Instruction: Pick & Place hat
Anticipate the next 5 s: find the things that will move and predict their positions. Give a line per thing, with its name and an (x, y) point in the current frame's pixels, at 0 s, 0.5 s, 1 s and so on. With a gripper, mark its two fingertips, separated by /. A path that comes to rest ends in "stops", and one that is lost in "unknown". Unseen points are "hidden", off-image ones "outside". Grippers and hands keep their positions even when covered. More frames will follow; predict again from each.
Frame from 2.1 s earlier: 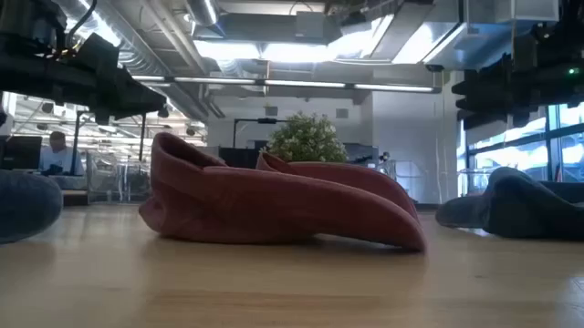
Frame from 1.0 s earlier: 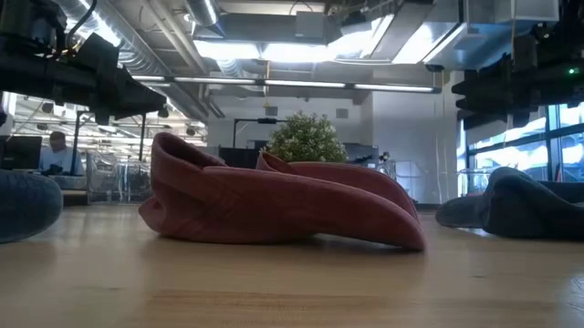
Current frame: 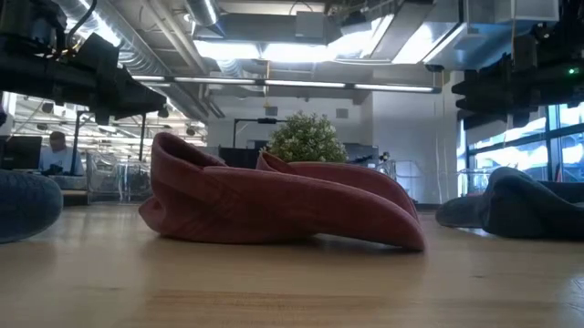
black baseball cap: (524, 206) (524, 206) (524, 206) (524, 206) (524, 206) (524, 206) (524, 206) (526, 207) (516, 199) (453, 142) (399, 69)
robot's right gripper: (452, 90)/(455, 103) (452, 90)/(455, 103) (452, 90)/(455, 103) (460, 41)/(458, 61) (417, 20)/(422, 34) (497, 78)/(519, 90) outside outside outside (438, 82)/(441, 82) (398, 23)/(399, 22)

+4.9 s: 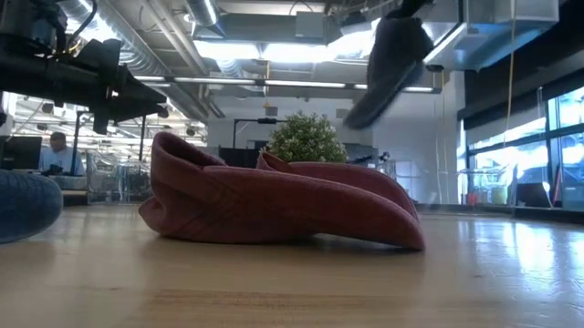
black baseball cap: (393, 67) (425, 73) (450, 82) (449, 126) (462, 164) (466, 169) stops
robot's left gripper: (163, 109)/(166, 101) (163, 109)/(166, 101) (161, 109)/(164, 102) (161, 109)/(164, 102) (160, 109)/(164, 102) (160, 109)/(164, 102) (161, 109)/(164, 102) (161, 109)/(164, 102) (161, 109)/(164, 102) (165, 92)/(167, 83) (168, 87)/(167, 75)
robot's right gripper: (400, 24)/(401, 24) (436, 27)/(436, 25) (450, 43)/(450, 42) (445, 95)/(444, 93) (466, 129)/(465, 127) (467, 132)/(464, 128) (452, 96)/(452, 92) (450, 102)/(448, 99) (450, 111)/(448, 108) (375, 62)/(371, 69) (393, 107)/(388, 120)

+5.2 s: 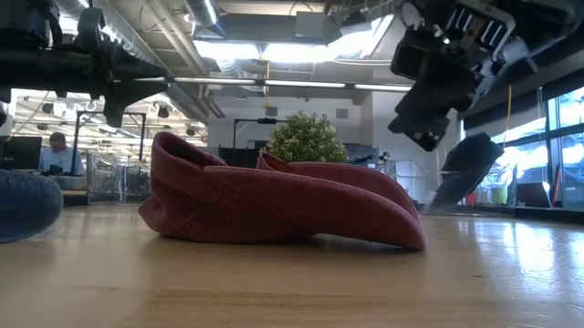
red baseball cap: (276, 199) (276, 199) (277, 179) (279, 131) (285, 122) (293, 140) (300, 159) (300, 164) (305, 171) (298, 181) (290, 190)
robot's left gripper: (168, 86)/(167, 75) (167, 87)/(166, 75) (167, 95)/(166, 84) (167, 95)/(166, 84) (167, 98)/(167, 87) (167, 98)/(167, 88) (167, 98)/(167, 88) (166, 102)/(167, 93) (167, 102)/(167, 93) (167, 102)/(167, 93) (169, 84)/(166, 73)
robot's right gripper: (396, 114)/(391, 128) (394, 163)/(390, 184) (373, 190)/(368, 213) (351, 162)/(351, 162) (344, 73)/(344, 73) (327, 115)/(327, 114) (323, 118)/(320, 111) (318, 127)/(312, 121) (329, 138)/(323, 133) (341, 147)/(320, 133) (372, 132)/(352, 136)

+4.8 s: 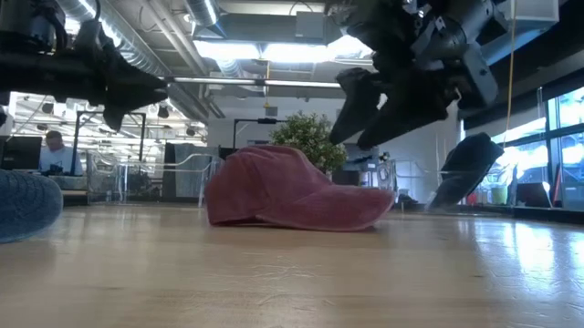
red baseball cap: (290, 190) (290, 190) (290, 190) (290, 190) (290, 190) (291, 190) (291, 190) (291, 190) (277, 169) (211, 91) (184, 88)
robot's left gripper: (167, 95)/(166, 85) (187, 83)/(185, 71) (237, 126)/(241, 113) (243, 163)/(251, 144) (242, 174)/(254, 145) (247, 164)/(257, 134) (248, 163)/(256, 140) (255, 161)/(260, 141) (263, 120)/(264, 117) (241, 31)/(241, 28) (195, 36)/(196, 34)
robot's right gripper: (359, 146)/(334, 141) (391, 139)/(386, 144) (385, 121)/(384, 126) (387, 122)/(383, 125) (386, 121)/(383, 126) (386, 121)/(383, 126) (386, 121)/(383, 125) (386, 121)/(383, 125) (386, 122)/(383, 125) (386, 123)/(382, 124) (374, 115)/(375, 117)

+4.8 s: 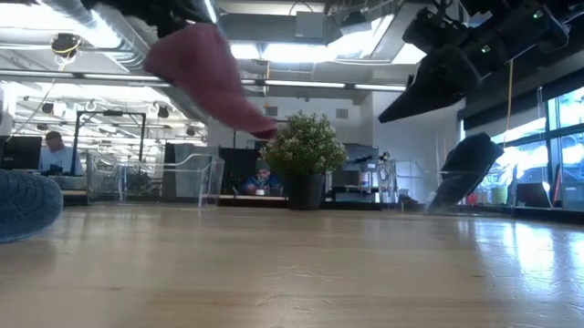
red baseball cap: (204, 78) (152, 102) (159, 118) (148, 127) (140, 134) (142, 135) (120, 140) (121, 147) (122, 154) stops
robot's left gripper: (215, 33)/(216, 30) (174, 59)/(175, 57) (173, 90)/(174, 90) (158, 100)/(159, 101) (148, 104)/(148, 105) (154, 93)/(155, 94) (141, 100)/(143, 101) (136, 105)/(142, 108) (143, 96)/(150, 99) (167, 82)/(174, 75) (75, 59)/(76, 39)
robot's right gripper: (380, 119)/(379, 120) (368, 111)/(371, 114) (366, 112)/(370, 115) (366, 113)/(370, 115) (366, 113)/(370, 115) (367, 114)/(371, 116) stops

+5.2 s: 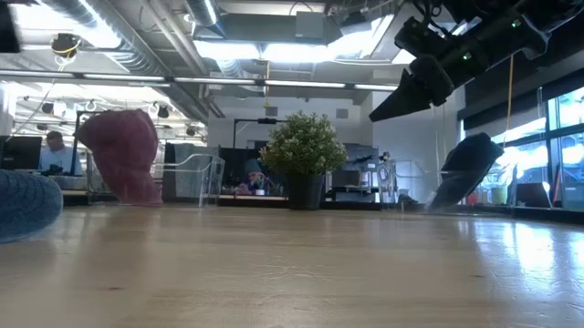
blue denim baseball cap: (22, 206) (22, 206) (31, 213) (35, 206) (80, 158) (265, 146) (321, 189) (329, 201) stops
robot's left gripper: outside outside outside outside (68, 139)/(68, 139) (241, 138)/(241, 138) (298, 199)/(298, 198) (309, 188)/(311, 187) stops
robot's right gripper: (369, 118)/(372, 118) (368, 113)/(372, 121) (369, 112)/(371, 121) (369, 112)/(371, 121) (360, 91)/(361, 104) (362, 29)/(360, 50) (375, 104)/(373, 120) (391, 206)/(392, 204) (391, 230)/(394, 225) (400, 214)/(398, 215) (388, 213)/(395, 215)

